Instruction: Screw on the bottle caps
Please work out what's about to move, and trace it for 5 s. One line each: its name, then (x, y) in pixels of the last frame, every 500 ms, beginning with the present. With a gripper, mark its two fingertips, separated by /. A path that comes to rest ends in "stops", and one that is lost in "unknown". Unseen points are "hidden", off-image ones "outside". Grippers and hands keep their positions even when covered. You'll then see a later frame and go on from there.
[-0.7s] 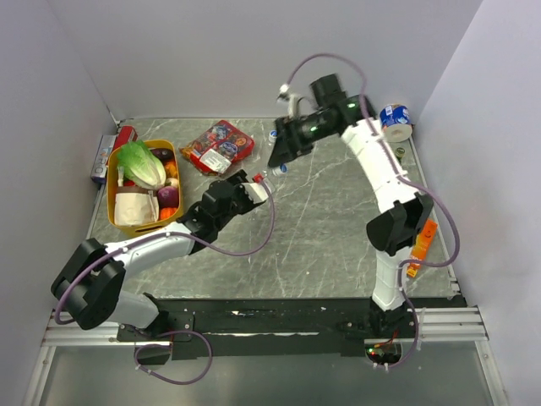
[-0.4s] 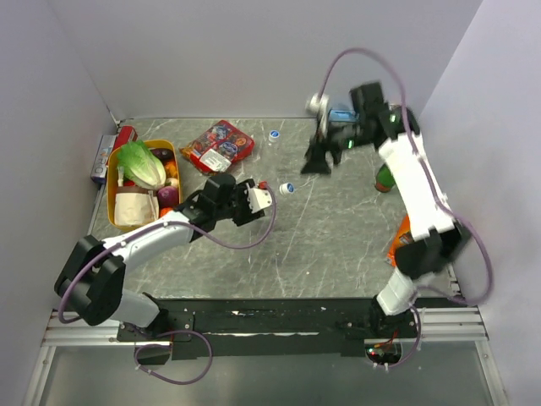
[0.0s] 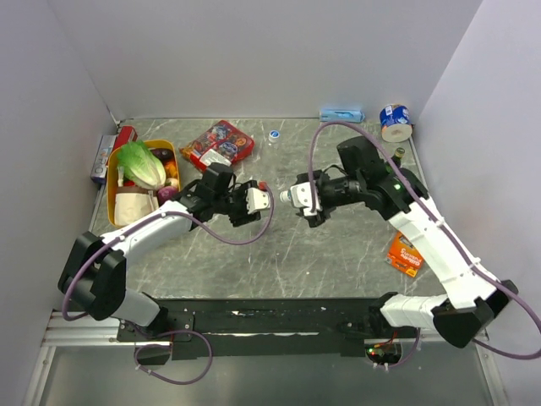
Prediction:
clear plastic bottle with blue-white cap: (263, 199) (263, 200) (261, 197) (259, 189) (262, 182) (259, 187) (258, 190) (258, 187) (261, 185) (264, 189) (265, 191)
robot's left gripper: (256, 200)/(258, 218) (257, 202)/(258, 220) (253, 199)/(256, 216) (236, 180)/(244, 195) (249, 179)/(252, 197) (250, 198)/(249, 216) (251, 198)/(250, 216) (237, 179)/(245, 196) (245, 173)/(252, 191) (253, 186)/(254, 206) (255, 188)/(255, 208)
robot's right gripper: (296, 213)/(290, 189) (292, 209)/(285, 193) (283, 196)/(281, 187) (275, 176)/(278, 175) (300, 183)/(303, 165) (291, 193)/(289, 174) (287, 202)/(283, 188) (275, 174)/(277, 169) (287, 161)/(294, 147) (295, 201)/(293, 176) (290, 197)/(289, 181)

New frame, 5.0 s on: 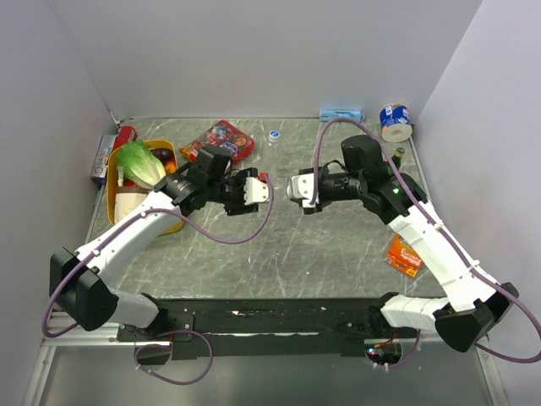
clear plastic bottle with blue-white cap: (265, 191) (264, 176) (266, 178) (266, 188) (265, 190) (263, 184) (267, 172) (294, 172) (305, 174) (304, 177) (303, 179)
robot's left gripper: (255, 188)/(255, 208) (252, 171)/(257, 189) (239, 163)/(248, 180) (245, 188)/(250, 206) (250, 189)/(253, 207) (248, 183)/(253, 201) (245, 180)/(259, 206) (224, 197)/(243, 219) stops
robot's right gripper: (290, 197)/(289, 181) (288, 180)/(289, 169) (288, 152)/(294, 146) (300, 203)/(299, 179) (294, 197)/(291, 178) (286, 185)/(286, 175) (281, 162)/(283, 155) (308, 171)/(311, 164) (306, 176)/(309, 169) (306, 181)/(309, 174) (303, 182)/(307, 173)

